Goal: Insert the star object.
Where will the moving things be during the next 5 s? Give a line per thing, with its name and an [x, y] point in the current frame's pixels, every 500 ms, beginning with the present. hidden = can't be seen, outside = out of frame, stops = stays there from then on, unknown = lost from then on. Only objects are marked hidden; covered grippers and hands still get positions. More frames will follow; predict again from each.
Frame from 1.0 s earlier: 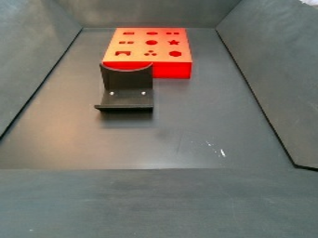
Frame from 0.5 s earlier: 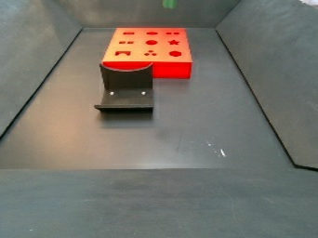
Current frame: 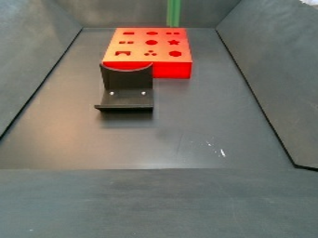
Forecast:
green star-shaped peg: [173, 10] [175, 11] [172, 9] [169, 10] [174, 11] [174, 14] [174, 16] [174, 18] stops

